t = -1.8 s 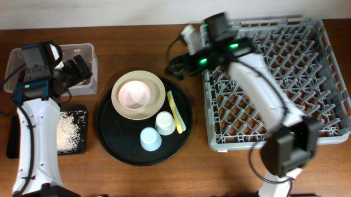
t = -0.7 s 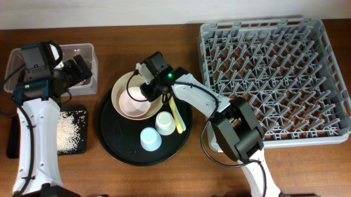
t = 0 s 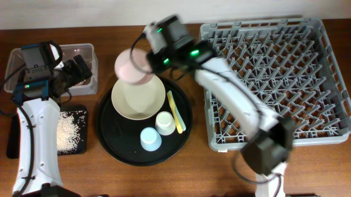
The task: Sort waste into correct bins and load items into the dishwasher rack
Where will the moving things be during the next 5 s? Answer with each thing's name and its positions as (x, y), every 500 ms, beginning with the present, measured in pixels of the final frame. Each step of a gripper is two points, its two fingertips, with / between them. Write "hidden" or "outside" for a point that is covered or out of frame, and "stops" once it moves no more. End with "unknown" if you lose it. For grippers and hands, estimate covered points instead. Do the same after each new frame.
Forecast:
pink bowl: (134, 67) (255, 57) (319, 58) (336, 43) (325, 40) (312, 41) (305, 41) (291, 51) (284, 54) (278, 54) (278, 54)
robot's right gripper: (149, 59)/(149, 58) (293, 62)/(294, 62) (342, 63)/(342, 63) outside (330, 38)/(330, 38) (313, 37)/(314, 37) (313, 35)/(314, 35) (290, 49)/(308, 38) (294, 35)/(323, 25) (231, 56)/(254, 52) (162, 86)/(177, 77)

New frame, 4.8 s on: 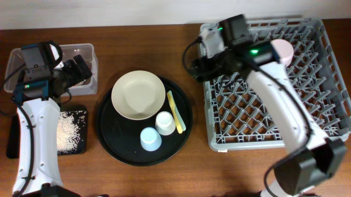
cream plate: (138, 95) (138, 95) (138, 95) (139, 97) (186, 63) (325, 86) (341, 96) (328, 99) (315, 102) (310, 108) (314, 112)
robot's right gripper: (188, 72)/(207, 65) (153, 93)/(167, 84) (156, 89)/(165, 84) (159, 82)/(159, 82) (214, 54)/(214, 54) outside outside (337, 72)/(338, 72) (335, 72)/(336, 72) outside outside

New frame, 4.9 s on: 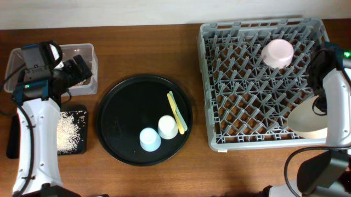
cream plate: (315, 117) (307, 92) (274, 84) (302, 104) (323, 108) (335, 87) (329, 84) (330, 87) (333, 88) (328, 86) (309, 85)
robot's right gripper: outside (329, 82)/(330, 82) (302, 74)/(303, 74) outside outside outside outside outside outside (341, 64)/(342, 64) (307, 59)/(310, 56)

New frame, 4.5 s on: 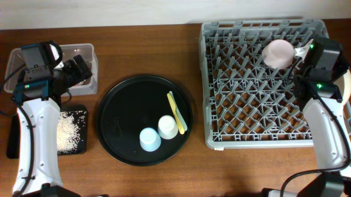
cream plate: (328, 86) (309, 85) (289, 83) (280, 85) stops
robot's right gripper: (341, 64)/(342, 64) (307, 59)/(310, 56) (267, 74)/(282, 67) (273, 81)/(273, 81) (282, 77)/(283, 77) (287, 85)/(287, 85) (297, 89)/(297, 89) (276, 82)/(297, 87) (184, 123)/(201, 108) (158, 132)/(172, 111) (161, 136)/(174, 117)

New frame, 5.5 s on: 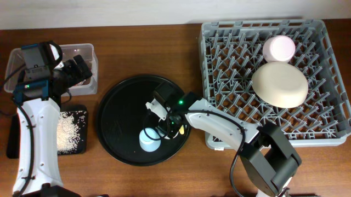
white cup: (169, 127) (196, 109) (222, 91) (238, 81) (237, 83) (237, 86) (236, 87) (236, 87) (236, 87) hidden hidden
light blue cup: (150, 140) (149, 140) (149, 140) (149, 140) (149, 140) (149, 140) (149, 140) (149, 140) (150, 140) (165, 133) (189, 123)
robot's right gripper: (164, 132)/(172, 120) (163, 116)/(171, 106) (229, 68)/(243, 63) (234, 81)/(247, 77) (226, 87)/(249, 81) (196, 84)/(215, 77) (144, 127)/(166, 112) (141, 143)/(160, 125) (138, 146)/(156, 129) (143, 142)/(153, 131) (166, 123)/(178, 114)

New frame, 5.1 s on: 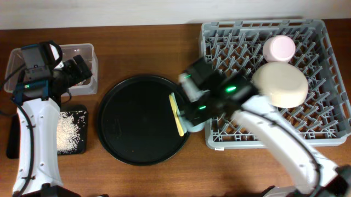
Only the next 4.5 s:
light blue cup: (194, 120) (256, 110) (256, 113) (253, 114) (255, 112) (255, 112) (255, 112) hidden hidden (255, 112)
pale green plastic utensil: (179, 113) (179, 113) (179, 113) (179, 113) (179, 113) (179, 113) (179, 113) (179, 113) (178, 112) (177, 103)
robot's right gripper: (187, 116)/(201, 109) (252, 100)/(268, 103) (252, 105)/(266, 108) (246, 105)/(273, 110) (205, 96)/(231, 90) (165, 117)/(178, 111) (167, 106)/(178, 100) (170, 108)/(178, 105) (173, 106)/(173, 105) (173, 106)/(173, 106)

